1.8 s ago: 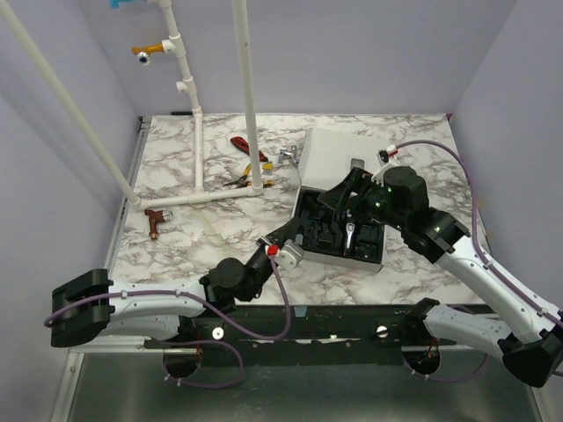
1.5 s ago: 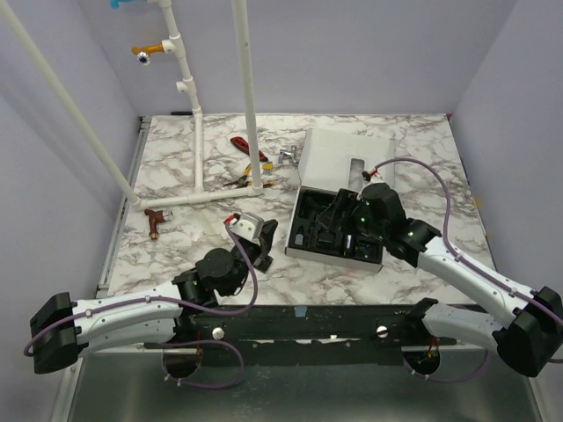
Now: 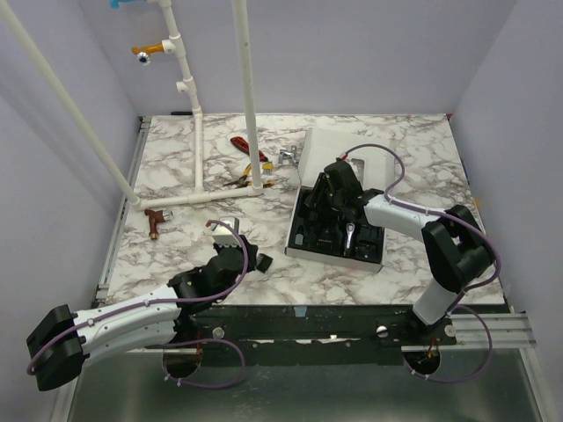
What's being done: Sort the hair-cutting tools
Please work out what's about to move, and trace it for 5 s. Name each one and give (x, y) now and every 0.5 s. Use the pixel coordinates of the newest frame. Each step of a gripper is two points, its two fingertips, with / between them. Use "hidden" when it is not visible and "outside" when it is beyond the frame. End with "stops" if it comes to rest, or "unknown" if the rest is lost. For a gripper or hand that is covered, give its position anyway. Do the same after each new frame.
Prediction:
white hair clipper kit box with black tray: (340, 199) (340, 199) (340, 199) (340, 199) (340, 199) (340, 199) (340, 199) (340, 199) (340, 200) (340, 207) (340, 217)
robot's left gripper: (251, 245)/(256, 245) (251, 245)/(256, 245) (253, 243)/(258, 243) (254, 243)/(258, 243) (253, 243)/(258, 243) (267, 242)/(272, 243) (279, 242)/(283, 242) (278, 240)/(282, 241) (280, 241)/(286, 243) (285, 240)/(291, 242) (278, 244)/(285, 246)
robot's right gripper: (306, 202)/(318, 206) (305, 206)/(314, 210) (304, 212)/(308, 214) (306, 210)/(306, 210) (304, 202)/(308, 203) (301, 213)/(312, 216) (305, 220)/(306, 220) (306, 210)/(306, 210) (302, 213)/(308, 214) (311, 237)/(315, 238) (318, 248)/(327, 248)

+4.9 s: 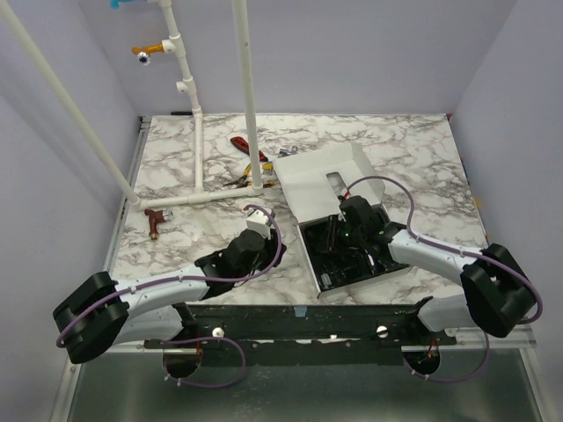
robot's right gripper: (318, 249)/(324, 249) (315, 238)/(326, 239) (321, 250)/(331, 250) (327, 249)/(328, 249) (324, 242)/(331, 242) (316, 239)/(323, 239) (309, 245)/(318, 245) (313, 245)/(313, 245) (313, 238)/(313, 238) (309, 248)/(316, 248) (304, 247)/(307, 247)

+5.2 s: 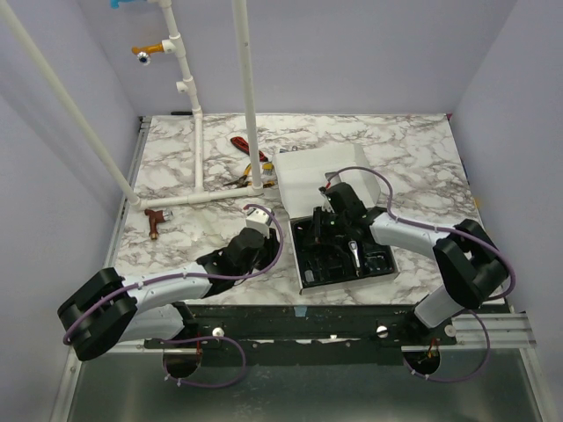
robot's left gripper: (275, 243)/(281, 245) (273, 243)/(279, 245) (259, 254)/(270, 256) (258, 261)/(268, 262) (266, 258)/(266, 258) (261, 254)/(272, 256) (261, 276)/(262, 276) (265, 278)/(266, 278) (272, 270)/(273, 270) (264, 267)/(265, 267) (260, 270)/(272, 268)
robot's right gripper: (303, 244)/(305, 244) (304, 235)/(309, 235) (320, 230)/(331, 231) (315, 233)/(324, 234) (316, 234)/(325, 234) (314, 235)/(322, 235) (280, 237)/(282, 236) (272, 246)/(274, 245) (271, 249)/(273, 248) (283, 252)/(286, 251) (281, 256)/(287, 255)

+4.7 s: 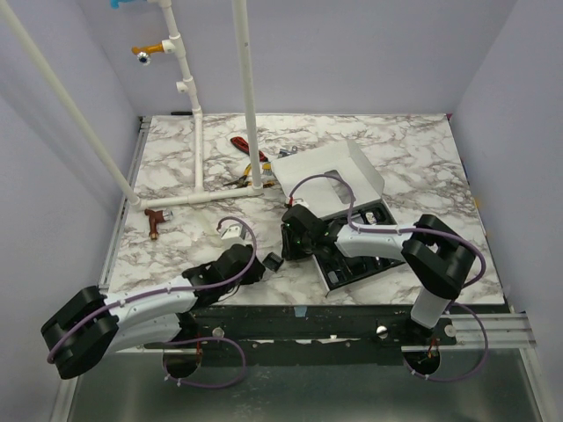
white hair clipper kit box with black tray: (340, 215) (339, 216) (337, 216) (339, 217) (353, 214) stops
robot's left gripper: (259, 268)/(264, 267) (266, 272)/(275, 270) (267, 270)/(274, 266) (267, 265)/(273, 261) (261, 263)/(267, 258) (268, 263)/(274, 258) (268, 262)/(273, 259) (270, 261)/(272, 260) (271, 262)/(274, 260) (273, 264)/(274, 263) (277, 259)/(277, 259)
robot's right gripper: (283, 254)/(289, 252) (280, 256)/(286, 255) (276, 259)/(281, 258) (281, 255)/(287, 254) (290, 251)/(299, 250) (282, 254)/(289, 253) (279, 261)/(285, 260) (280, 264)/(285, 263) (281, 265)/(286, 264) (281, 265)/(286, 264) (283, 257)/(294, 255)

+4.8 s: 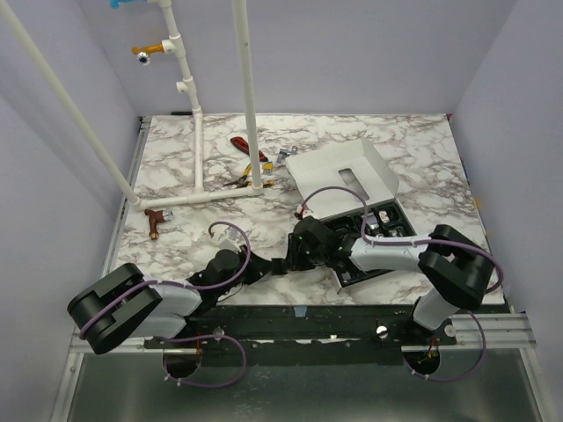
black clipper comb attachment: (279, 266) (278, 256) (276, 246) (287, 245) (295, 242) (305, 236) (336, 227) (358, 231) (367, 233) stops
robot's left gripper: (275, 264)/(275, 264) (272, 257)/(272, 257) (267, 243)/(267, 243) (282, 245)/(282, 245) (289, 244)/(289, 244) (300, 237)/(300, 237) (327, 225)/(327, 225) (355, 229)/(355, 229) (366, 236)/(366, 236) stops
robot's right gripper: (283, 266)/(289, 265) (301, 235)/(314, 235) (397, 197)/(416, 214) (403, 215)/(420, 235) (387, 235)/(400, 256) (372, 242)/(384, 262) (381, 221)/(397, 242) (386, 210)/(402, 231) (383, 209)/(398, 230) stops

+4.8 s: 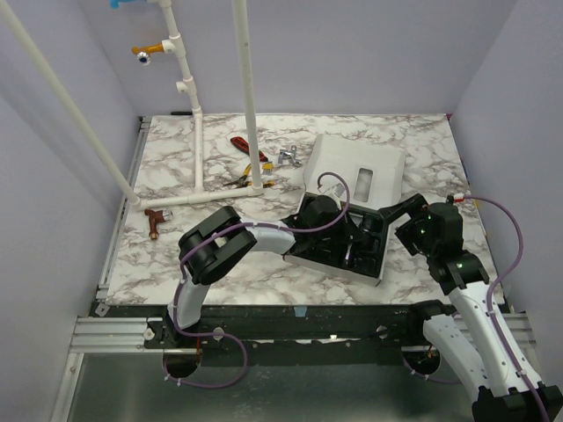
robot's left gripper: (365, 236)/(365, 236) (368, 238)/(368, 238) (366, 243)/(372, 241) (353, 239)/(365, 238) (323, 233)/(336, 233) (296, 241)/(308, 241) (290, 241)/(303, 241) (274, 234)/(286, 233) stops
robot's right gripper: (381, 210)/(396, 231) (381, 211)/(396, 232) (381, 211)/(396, 232) (382, 212)/(397, 233) (375, 232)/(376, 233) (367, 244)/(367, 244) (370, 235)/(370, 236) (368, 241)/(369, 242) (371, 218)/(371, 219) stops

